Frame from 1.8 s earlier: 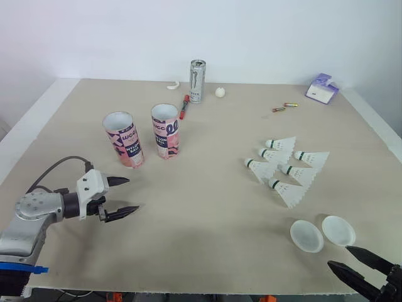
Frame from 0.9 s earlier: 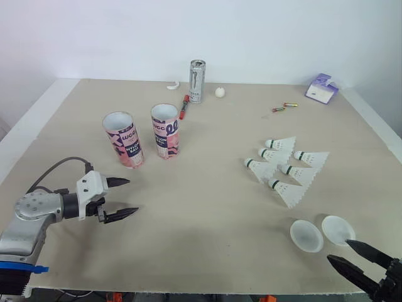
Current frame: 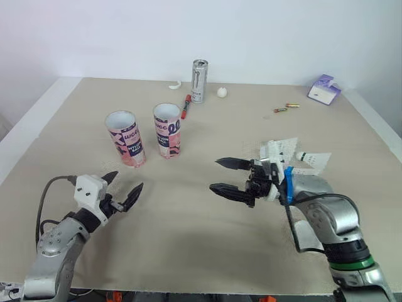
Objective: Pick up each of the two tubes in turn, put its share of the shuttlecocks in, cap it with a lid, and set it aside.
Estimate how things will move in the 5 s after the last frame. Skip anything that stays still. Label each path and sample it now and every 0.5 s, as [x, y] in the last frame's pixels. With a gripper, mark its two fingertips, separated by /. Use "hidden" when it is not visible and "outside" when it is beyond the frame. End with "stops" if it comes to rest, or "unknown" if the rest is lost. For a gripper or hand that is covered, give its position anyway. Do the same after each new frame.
pink shuttlecock tube: [126, 139] [124, 139] [123, 139] [122, 139] [123, 138] [125, 136] [132, 144] [142, 158] [174, 177] [192, 185] [197, 185]
left gripper: [118, 171]/[143, 182] [107, 162]/[134, 167] [112, 157]/[137, 162] [117, 152]/[141, 158] [121, 149]/[145, 154] [124, 148]/[146, 153] [132, 154]/[150, 163] [143, 165]/[155, 181] [165, 182]/[169, 204] [174, 187]/[177, 207] [178, 187]/[180, 206]
right gripper: [215, 161]/[209, 187] [215, 150]/[207, 176] [215, 148]/[207, 174] [216, 147]/[207, 172] [219, 147]/[209, 172] [220, 148]/[209, 172] [221, 152]/[212, 179] [222, 160]/[215, 190] [233, 172]/[225, 204] [245, 178]/[233, 208] [263, 185]/[247, 208]

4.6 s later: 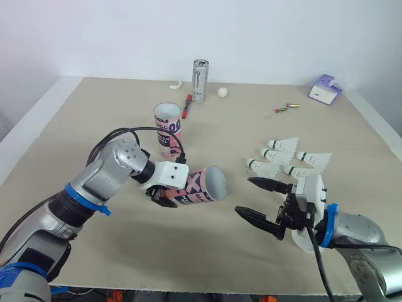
pink shuttlecock tube: [195, 186] [198, 185] [201, 184] [204, 182] [204, 182] [205, 181] [206, 180] [210, 180] stops
white shuttlecock with green band: [291, 193] [293, 193] [296, 194] [298, 195] [299, 193] [295, 188] [266, 165] [231, 172] [225, 175] stops
white shuttlecock with green band: [263, 169] [266, 170] [269, 171] [271, 172] [271, 172] [273, 172] [273, 172] hidden [277, 173] [276, 172] [272, 168]
white shuttlecock with green band: [302, 175] [305, 176] [308, 178] [310, 179] [310, 179] [311, 179] [311, 179] hidden [316, 181] stops
round white plastic lid: [308, 237] [310, 238] [313, 239] [315, 240] [316, 240] [316, 240] [317, 241] [323, 244] [322, 244] [321, 242] [320, 242]
left gripper: [175, 187]/[178, 207] [178, 187]/[181, 206] [182, 186]/[184, 205] [184, 185]/[187, 204] [184, 185]/[188, 204] [186, 185]/[189, 203] [187, 183]/[190, 202] [190, 183]/[194, 201] stops
right gripper: [247, 179]/[235, 208] [267, 187]/[251, 208] [286, 195]/[266, 207] [302, 200]/[280, 204] [305, 196]/[286, 196] [291, 193]/[287, 194] [268, 172]/[265, 175] [251, 168]/[243, 181] [285, 162]/[264, 175] [274, 166]/[258, 171] [265, 166]/[255, 167]

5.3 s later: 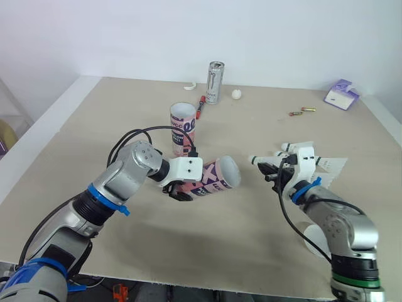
pink shuttlecock tube: [209, 178] [211, 176] [212, 176] [212, 176] [212, 176] [212, 176] [212, 176] [212, 176] [214, 175] stops
white shuttlecock with green band: [268, 164] [255, 164] [244, 165] [234, 167] [227, 169] [227, 169] [227, 169] [227, 169] [228, 169] [229, 168] hidden
white shuttlecock with green band: [315, 181] hidden hidden hidden [318, 181] [318, 181] [318, 182] [312, 165] [280, 149] [241, 165] [231, 167]
round white plastic lid: [320, 242] [322, 242] [323, 243] [323, 243] [323, 243] [323, 243] [323, 243] [323, 243] [325, 244] stops
left gripper: [190, 182]/[193, 200] [192, 181]/[195, 199] [193, 180]/[196, 199] [193, 180]/[196, 198] [193, 180]/[196, 198] [193, 180]/[196, 198] [193, 180]/[196, 198] [193, 180]/[197, 198] [195, 179]/[198, 197] stops
right gripper: [263, 163]/[258, 164] [261, 166]/[250, 173] [276, 168]/[260, 178] [317, 168]/[295, 175] [348, 173]/[321, 176] [333, 179]/[308, 181] [319, 181]/[302, 182] [306, 170]/[302, 171] [282, 157]/[276, 162] [259, 151]/[248, 173] [247, 138]/[241, 166]

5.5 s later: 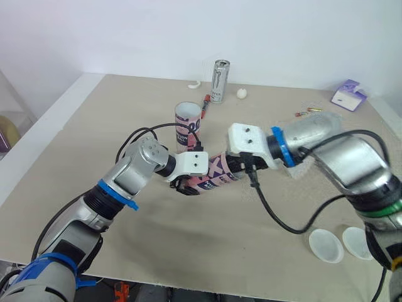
pink shuttlecock tube: [215, 172] [212, 172] [218, 176] [223, 180] [226, 184] [225, 187] stops
round white plastic lid: [326, 246] [322, 242] [323, 243] [324, 244] [325, 245] [324, 244] [324, 244] [319, 235] [310, 219] [282, 199] [240, 175]
left gripper: [197, 176]/[200, 194] [195, 174]/[198, 193] [205, 180]/[210, 200] [216, 186]/[222, 207] [224, 192]/[231, 213] [224, 194]/[230, 216] stops
right gripper: [213, 169]/[212, 171] [202, 171]/[202, 173] [230, 167]/[229, 170] [258, 164]/[257, 167] [280, 171]/[280, 174] [310, 197]/[304, 213] [324, 213]/[316, 239] [318, 210]/[312, 229] [310, 199]/[307, 207] [277, 181]/[277, 184] [229, 157]/[230, 162]

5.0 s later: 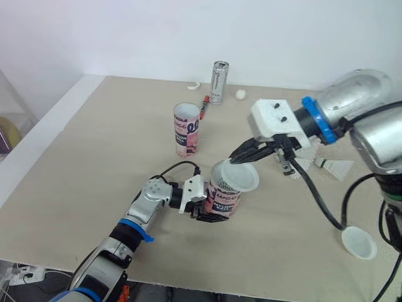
round white plastic lid: [240, 175] [236, 175] [232, 174] [229, 174] [229, 175] [228, 176] [226, 176] [226, 176] [225, 176] [224, 177] [222, 178]
left gripper: [223, 196]/[229, 218] [223, 196]/[229, 218] [223, 196]/[229, 218] [223, 196]/[229, 218] [223, 196]/[229, 218] [222, 196]/[228, 218] [221, 196]/[227, 218] [221, 196]/[227, 218] [220, 191]/[225, 221] [212, 186]/[214, 219] [199, 185]/[200, 215]
right gripper: [229, 157]/[230, 162] [226, 158]/[227, 162] [224, 158]/[225, 162] [224, 145]/[226, 155] [227, 130]/[229, 147] [221, 173]/[222, 177] [220, 172]/[220, 176] [251, 154]/[251, 157] [262, 173]/[259, 193] [245, 193]/[239, 222] [229, 190]/[221, 218]

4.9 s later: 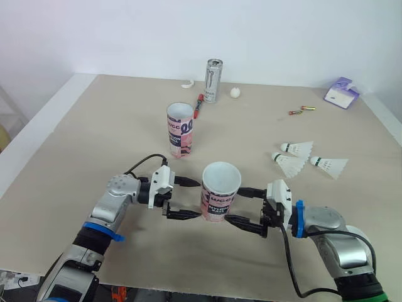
pink shuttlecock tube: [220, 191] [220, 191] [217, 189] [214, 188] [276, 195] [338, 203] [401, 210] hidden [400, 214] [400, 214] hidden
left gripper: [201, 184]/[202, 215] [193, 186]/[193, 218] [190, 189]/[189, 221] [189, 190]/[188, 222] [192, 189]/[192, 222] [196, 189]/[195, 222] [199, 188]/[199, 221] [202, 187]/[202, 221] [203, 188]/[202, 223] [203, 187]/[203, 221] [202, 185]/[202, 218]
right gripper: [232, 189]/[224, 217] [219, 192]/[209, 220] [206, 190]/[197, 216] [203, 191]/[195, 213] outside outside outside [401, 199]/[394, 202] [401, 211]/[389, 215] [401, 204]/[379, 205] [359, 199]/[327, 201]

